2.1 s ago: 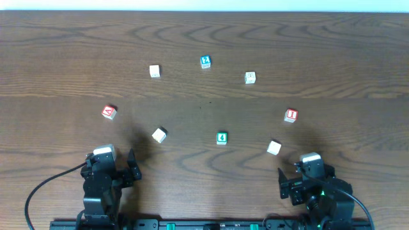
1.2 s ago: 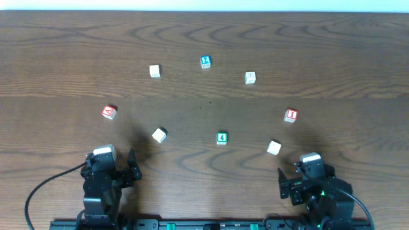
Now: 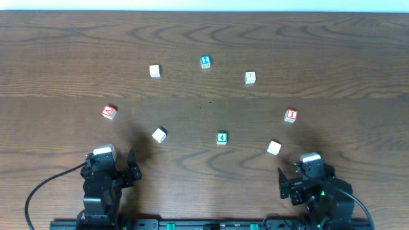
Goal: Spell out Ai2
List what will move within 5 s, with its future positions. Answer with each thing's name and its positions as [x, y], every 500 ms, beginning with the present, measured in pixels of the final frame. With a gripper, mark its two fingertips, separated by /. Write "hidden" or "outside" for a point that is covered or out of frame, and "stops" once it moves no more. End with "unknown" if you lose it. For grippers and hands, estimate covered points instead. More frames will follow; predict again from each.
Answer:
robot's right gripper: [280, 169]/[312, 161] [267, 154]/[292, 149] [263, 148]/[284, 148] [264, 114]/[293, 115] [287, 101]/[315, 104] [284, 114]/[303, 119] [282, 115]/[291, 117] [276, 112]/[283, 113] [221, 90]/[229, 89] [207, 99]/[215, 99] [206, 104]/[213, 104]

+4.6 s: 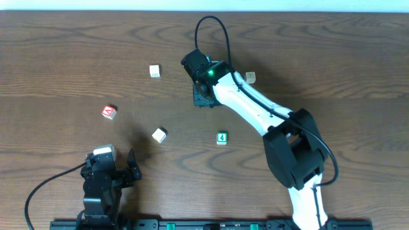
blue number 2 block: [205, 62] [205, 62] [205, 62] [205, 62] hidden [205, 62] [205, 62] hidden hidden hidden [215, 64]
robot's right gripper: [207, 99]/[215, 99] [206, 103]/[214, 103] [205, 104]/[215, 104] [201, 102]/[221, 101] [205, 46]/[226, 46] [198, 60]/[219, 57] [199, 58]/[219, 53] [199, 61]/[216, 57] [199, 62]/[209, 59] [201, 62]/[208, 60] [207, 60]/[214, 58]

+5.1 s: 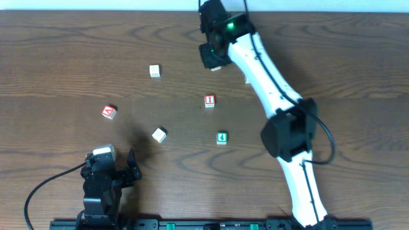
blue number 2 block: [215, 64] hidden hidden hidden hidden hidden hidden hidden hidden hidden [220, 101]
robot's right gripper: [212, 63]/[219, 61] [217, 72]/[225, 70] [223, 99]/[230, 98] [223, 98]/[230, 98] [221, 95]/[228, 95] [221, 98]/[228, 98] [221, 98]/[227, 98] [220, 98]/[227, 98] [216, 100]/[225, 99] [215, 99]/[228, 99] [215, 90]/[231, 90]

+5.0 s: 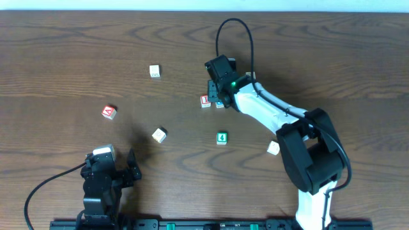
robot's left gripper: [104, 150]/[135, 147] [104, 150]/[135, 147] [104, 150]/[135, 147] [104, 150]/[135, 147] [104, 150]/[135, 147] [104, 150]/[135, 147] [107, 149]/[138, 145] [135, 143]/[157, 142] [111, 136]/[139, 123] [114, 124]/[135, 104] [102, 115]/[116, 90]
robot's right gripper: [215, 90]/[231, 90] [198, 80]/[198, 80] [193, 100]/[193, 100] [199, 98]/[199, 98] [195, 91]/[195, 91] [202, 69]/[202, 69] [218, 114]/[230, 109] [231, 115]/[256, 104] [265, 116]/[296, 109] [264, 113]/[297, 106] [262, 111]/[297, 103]

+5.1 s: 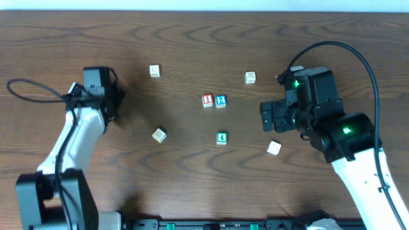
robot's left gripper: [103, 112]/[117, 87] [111, 114]/[125, 90] [112, 115]/[124, 92] [109, 111]/[117, 94] [110, 108]/[115, 98] [111, 106]/[115, 99] [136, 75]/[143, 72] [183, 84]/[191, 84] [193, 95]/[200, 94] [195, 98]/[202, 97] [197, 97]/[204, 96]
robot's right gripper: [262, 110]/[296, 102] [260, 109]/[294, 102] [260, 109]/[294, 102] [260, 109]/[294, 102] [261, 109]/[294, 102] [260, 108]/[293, 101] [259, 100]/[292, 93] [261, 99]/[294, 93] [263, 98]/[297, 92] stops

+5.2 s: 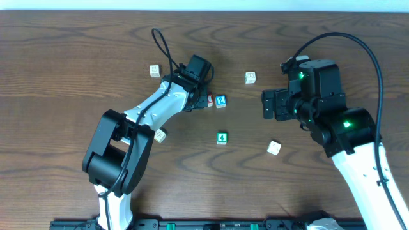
robot's left gripper: [198, 97]/[205, 97] [196, 97]/[206, 97] [195, 92]/[206, 92] [198, 73]/[199, 73] [184, 90]/[185, 90] [192, 95]/[192, 95] [193, 93]/[193, 93] [193, 92]/[194, 92] [193, 92]/[194, 92] [193, 94]/[193, 93] [195, 95]/[195, 95]
robot's right gripper: [263, 97]/[297, 91] [263, 97]/[297, 91] [263, 97]/[297, 91] [258, 92]/[267, 90] [240, 105]/[240, 105] [231, 102]/[231, 102] [230, 99]/[230, 99] [223, 100]/[223, 100] stops

